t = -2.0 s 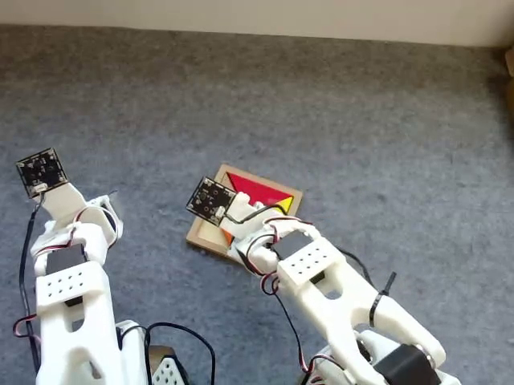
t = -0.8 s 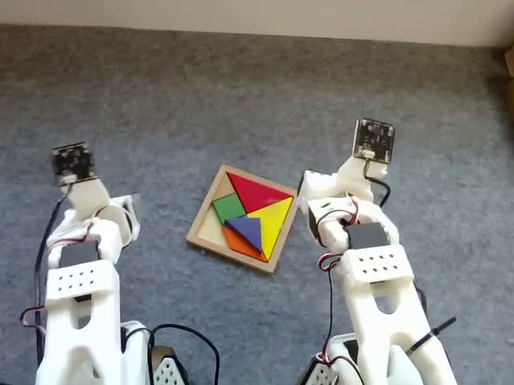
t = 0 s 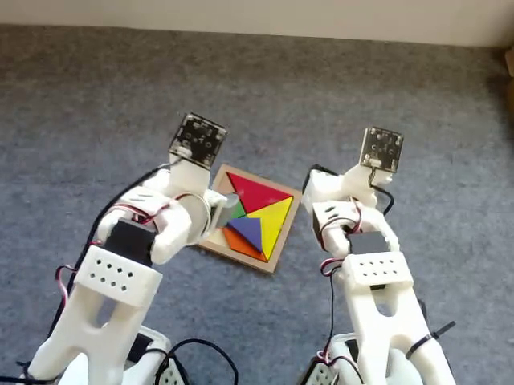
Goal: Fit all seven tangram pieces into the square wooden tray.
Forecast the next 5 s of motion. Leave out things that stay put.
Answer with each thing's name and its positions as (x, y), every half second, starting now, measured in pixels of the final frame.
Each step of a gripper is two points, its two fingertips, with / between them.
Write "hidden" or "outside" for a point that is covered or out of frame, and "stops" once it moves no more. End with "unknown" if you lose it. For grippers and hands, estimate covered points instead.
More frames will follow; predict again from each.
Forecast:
purple triangle piece: (249, 229) (249, 229) hidden (249, 228) (249, 227) (247, 227) (241, 225) (231, 224) (225, 226) stops
left gripper: (236, 199)/(195, 205) (266, 218)/(224, 215) (263, 251)/(225, 231) (244, 234)/(215, 221) (233, 225)/(207, 216) (230, 219)/(204, 213) (236, 213)/(209, 209) (230, 206)/(206, 204) (222, 208)/(196, 207) (223, 213)/(199, 209) (228, 221)/(209, 209)
right gripper: (313, 167)/(332, 174) (349, 164)/(367, 175) (359, 154)/(372, 163) (360, 154)/(372, 162) (357, 154)/(369, 161) (354, 154)/(366, 160) stops

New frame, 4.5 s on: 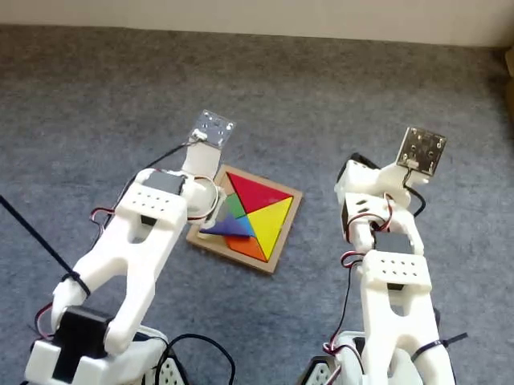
purple triangle piece: (225, 226) (225, 226) (225, 225) (218, 226) (211, 228) stops
left gripper: (223, 213)/(199, 209) (228, 221)/(209, 209) (233, 229)/(219, 210) (233, 233)/(223, 212) (234, 223)/(217, 205) (229, 198)/(201, 186) (206, 192)/(178, 186) (193, 200)/(165, 196) (192, 212)/(161, 207) (191, 224)/(157, 219) (192, 223)/(158, 219)
right gripper: (354, 154)/(366, 160) (350, 154)/(362, 160) (346, 155)/(358, 159) stops

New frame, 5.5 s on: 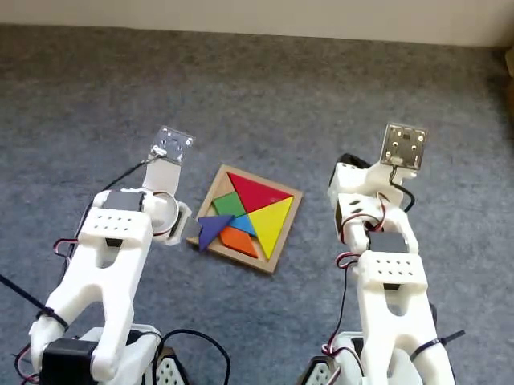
purple triangle piece: (211, 228) (211, 228) (207, 226) (186, 219) (182, 217) (182, 217) (182, 217) (182, 217) (182, 217) (182, 217) (177, 211)
left gripper: (198, 232)/(166, 224) (201, 239)/(171, 227) (210, 237)/(179, 225) (209, 223)/(176, 217) (201, 221)/(171, 212) (186, 214)/(162, 205) (185, 216)/(163, 205) (189, 220)/(166, 208) (193, 224)/(169, 210) (191, 224)/(171, 211) (189, 218)/(167, 204)

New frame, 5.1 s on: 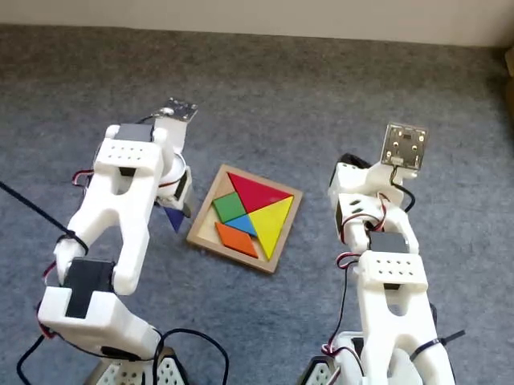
purple triangle piece: (176, 209) (186, 218) (195, 226) (200, 226) (204, 227) (210, 229) stops
left gripper: (189, 216)/(166, 202) (206, 216)/(170, 212) (222, 216)/(173, 221) (210, 219)/(173, 222) (198, 223)/(173, 223) (194, 225)/(178, 223) (196, 226)/(182, 224) (206, 235)/(195, 230) (192, 220)/(183, 218) (179, 204)/(170, 206) (171, 193)/(162, 197)
right gripper: (344, 155)/(356, 159) (344, 155)/(356, 159) (344, 155)/(356, 159) (344, 155)/(356, 159) (344, 155)/(356, 159) (344, 155)/(356, 159) (344, 155)/(356, 159) (344, 155)/(356, 159) (348, 156)/(358, 158) (352, 157)/(360, 158) (356, 161)/(363, 161)

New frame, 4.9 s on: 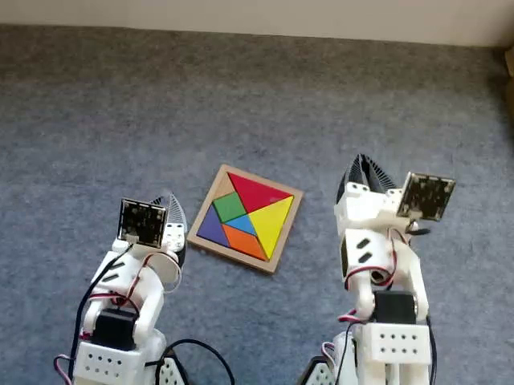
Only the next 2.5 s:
left gripper: (171, 193)/(162, 197) (172, 194)/(164, 198) (173, 196)/(164, 199) (169, 204)/(160, 206) (156, 247)/(146, 248) (147, 268)/(138, 268)
right gripper: (358, 155)/(365, 156) (350, 185)/(356, 185) (336, 221)/(343, 222) (329, 261)/(338, 262) (328, 270)/(337, 271) (328, 270)/(337, 271)

